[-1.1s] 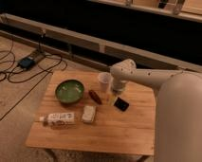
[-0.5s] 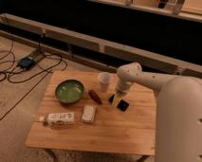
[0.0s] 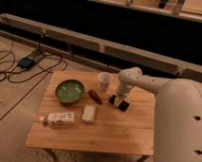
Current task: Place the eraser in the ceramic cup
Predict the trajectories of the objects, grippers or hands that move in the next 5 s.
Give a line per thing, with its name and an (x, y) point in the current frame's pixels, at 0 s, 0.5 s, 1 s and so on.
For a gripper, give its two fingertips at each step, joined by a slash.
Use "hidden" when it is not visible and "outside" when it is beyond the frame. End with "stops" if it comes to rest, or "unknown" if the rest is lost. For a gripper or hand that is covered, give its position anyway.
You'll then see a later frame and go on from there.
black whiteboard eraser: (119, 103) (119, 103) (119, 103) (120, 103) (120, 103) (120, 103) (120, 103) (120, 102) (118, 93) (119, 80) (122, 74)
robot's right gripper: (116, 106)/(118, 102) (117, 105)/(117, 104) (117, 105)/(117, 104) (117, 105)/(117, 104) (117, 105)/(117, 104) (117, 105)/(117, 104) (117, 105)/(117, 104) (117, 105)/(118, 104) (115, 94)/(115, 93) (115, 80)/(116, 79) (118, 76)/(119, 75)

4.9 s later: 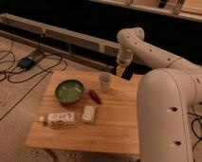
black whiteboard eraser: (122, 73) (120, 78) (117, 81) (112, 79) (106, 77) (102, 75) (100, 73) (101, 71) stops
robot's right gripper: (119, 76)/(119, 75) (116, 80)/(117, 79) (115, 83)/(115, 81) (109, 80)/(109, 79) (104, 78)/(104, 77) (100, 76)/(100, 75) (96, 74)/(96, 73) (101, 73)/(101, 71) (101, 71)/(101, 70) (100, 73)/(100, 69) (101, 79)/(101, 65)

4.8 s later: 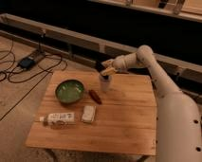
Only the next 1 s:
black whiteboard eraser: (102, 71) (102, 72) (104, 78)
robot's right gripper: (100, 77)/(100, 67) (101, 80)/(101, 65) (103, 81)/(103, 65)

